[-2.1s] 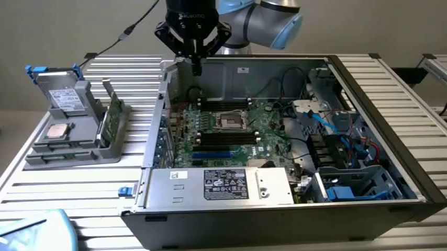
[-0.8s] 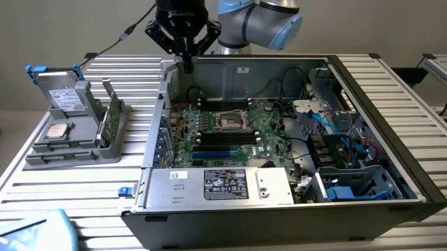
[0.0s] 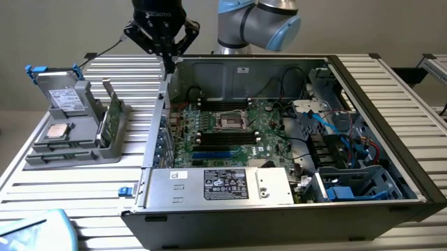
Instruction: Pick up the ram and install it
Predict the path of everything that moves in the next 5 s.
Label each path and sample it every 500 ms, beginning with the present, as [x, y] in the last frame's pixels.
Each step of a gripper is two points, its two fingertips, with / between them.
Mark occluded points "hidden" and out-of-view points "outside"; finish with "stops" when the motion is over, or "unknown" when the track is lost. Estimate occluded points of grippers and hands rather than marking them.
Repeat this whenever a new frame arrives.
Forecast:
gripper: [172, 70]/[171, 70] [161, 70]/[161, 70] [150, 71]/[150, 71] [140, 72]/[139, 72] [129, 72]/[128, 72] [117, 73]/[117, 73] [106, 73]/[106, 73] [97, 74]/[97, 74] [90, 75]/[89, 75] [83, 77]/[83, 77] [76, 79]/[75, 79]

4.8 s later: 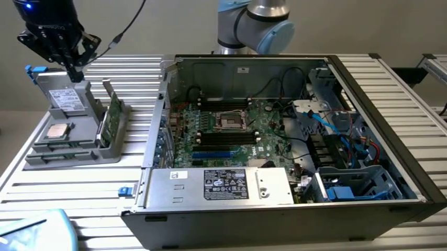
gripper: [79, 78]/[78, 78] [72, 80]/[71, 80] [64, 82]/[64, 82] [57, 85]/[56, 85] [51, 88]/[50, 88] [49, 89]/[49, 89] [49, 89]/[49, 89] [49, 89]/[49, 89] [50, 89]/[50, 89] [51, 92]/[51, 92] [51, 94]/[51, 94]

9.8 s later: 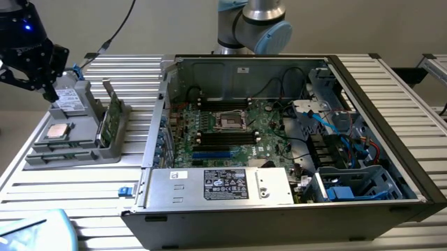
gripper: [52, 98]/[52, 98] [52, 99]/[52, 99] [52, 99]/[52, 99] [52, 99]/[52, 100] [52, 100]/[52, 100] [52, 100]/[52, 101] [51, 101]/[51, 101] [51, 100]/[50, 101] [51, 100]/[49, 102] [51, 98]/[47, 103] [49, 97]/[44, 104]

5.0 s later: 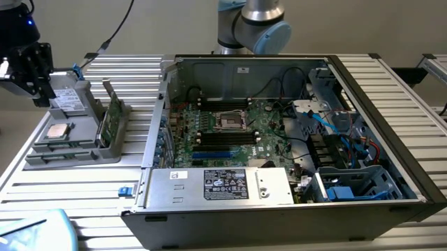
gripper: [49, 97]/[44, 104] [45, 99]/[39, 107] [41, 104]/[36, 111] [41, 107]/[36, 115] [41, 111]/[36, 119] [43, 115]/[38, 123] [45, 118]/[40, 126] [46, 121]/[41, 129] [47, 124]/[43, 132] [49, 128]/[44, 136] [50, 133]/[45, 141]

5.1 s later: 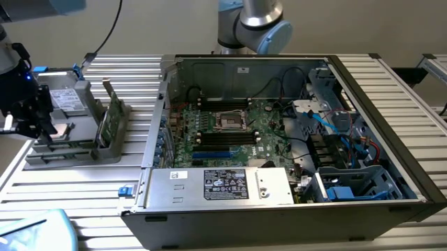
gripper: [50, 133]/[46, 142] [54, 135]/[50, 144] [56, 138]/[52, 147] [58, 141]/[54, 149] [59, 144]/[56, 152] [61, 146]/[58, 155] [63, 149]/[60, 157] [65, 151]/[62, 160] stops

